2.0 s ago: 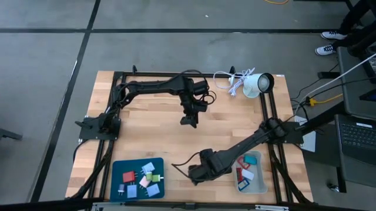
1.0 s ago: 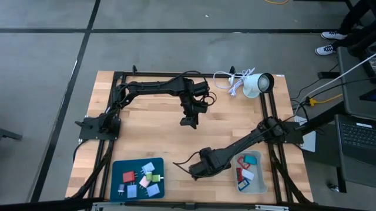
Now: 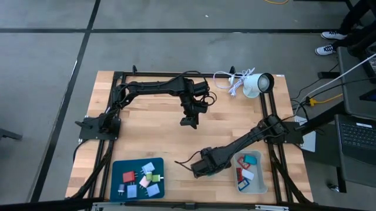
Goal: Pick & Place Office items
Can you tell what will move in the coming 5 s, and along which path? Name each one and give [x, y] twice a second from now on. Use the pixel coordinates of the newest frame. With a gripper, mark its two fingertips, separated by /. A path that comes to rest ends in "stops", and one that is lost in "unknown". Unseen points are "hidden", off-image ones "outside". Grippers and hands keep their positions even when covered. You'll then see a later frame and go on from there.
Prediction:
teal correction tape dispenser: [209, 171] hidden hidden hidden [254, 183] stops
robot's left gripper: [198, 125]/[196, 129] [198, 125]/[196, 129] [198, 125]/[196, 129] [198, 125]/[196, 129] [202, 124]/[201, 128] [215, 84]/[211, 90] [155, 51]/[150, 59] [113, 76]/[105, 86] [122, 93]/[115, 101] [127, 99]/[121, 106] [125, 106]/[120, 113]
robot's right gripper: [206, 169]/[211, 167] [209, 147]/[213, 145] [237, 160]/[242, 158] [243, 177]/[249, 176] [240, 178]/[253, 174] [221, 138]/[228, 132] [238, 126]/[243, 117] [260, 111]/[263, 99] [266, 128]/[266, 117] [255, 134]/[248, 117] [249, 118]/[247, 106]

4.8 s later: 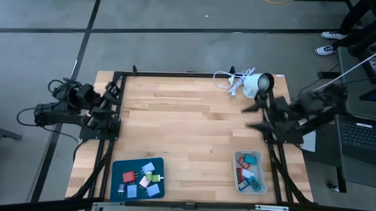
robot's left gripper: [122, 103]/[117, 111] [128, 109]/[124, 115] [145, 114]/[143, 119] [148, 117]/[146, 122] [150, 119]/[148, 124] [149, 124]/[147, 129] [148, 127]/[146, 132] stops
robot's right gripper: [246, 127]/[242, 113] [244, 118]/[243, 110] [235, 127]/[234, 120] [233, 129]/[234, 120] [233, 130]/[234, 120] [239, 116]/[240, 107] [239, 115]/[240, 107] [239, 119]/[240, 111] [239, 129]/[238, 118] stops

